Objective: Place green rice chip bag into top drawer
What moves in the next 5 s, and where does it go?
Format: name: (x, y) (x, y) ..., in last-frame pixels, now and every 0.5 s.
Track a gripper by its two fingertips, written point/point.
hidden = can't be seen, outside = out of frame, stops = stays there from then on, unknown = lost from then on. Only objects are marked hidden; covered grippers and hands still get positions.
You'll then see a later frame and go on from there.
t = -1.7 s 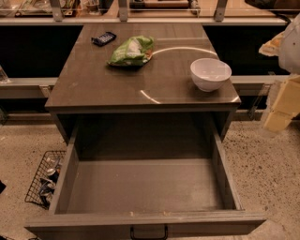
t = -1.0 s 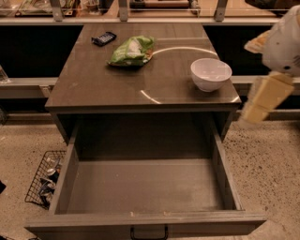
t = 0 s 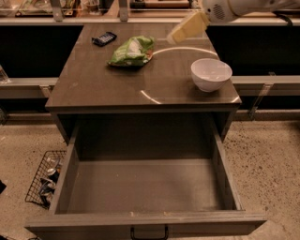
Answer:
robot gripper with yellow fingers: (170, 40)/(199, 2) (170, 36)/(196, 2) (162, 33)/(191, 2) (145, 32)/(175, 8) (133, 35)/(163, 14) (124, 39)/(153, 20) (115, 41)/(144, 23) (110, 42)/(138, 26) (112, 46)/(138, 29) (113, 51)/(138, 33) (113, 53)/(136, 37)

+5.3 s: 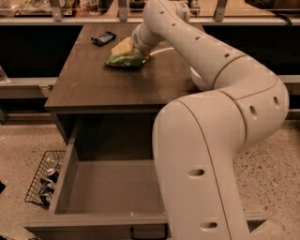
green rice chip bag: (130, 53) (127, 52) (126, 52) (125, 52) (125, 52) (125, 52) (124, 51) (122, 37) (130, 30) (150, 35) (153, 37)
robot gripper with yellow fingers: (113, 53)/(134, 39) (113, 52)/(128, 43) (113, 51)/(124, 45) (114, 51)/(122, 45) (114, 51)/(122, 45) (114, 51)/(122, 45) (114, 50)/(122, 45) (113, 33)/(120, 28) (120, 24)/(127, 19) (139, 30)/(146, 23) (142, 33)/(150, 25)

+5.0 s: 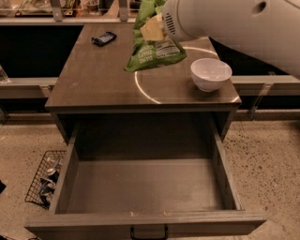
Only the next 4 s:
green rice chip bag: (153, 37) (152, 52) (152, 89) (155, 131) (155, 144) (158, 166) (157, 180) (153, 182) (152, 182)
robot gripper with yellow fingers: (142, 33)/(150, 25) (140, 48)/(148, 40) (138, 87)/(148, 78) (142, 128)/(152, 117) (143, 142)/(153, 130) (147, 163)/(156, 152) (148, 177)/(156, 166) (143, 178)/(152, 168) (143, 178)/(152, 168)

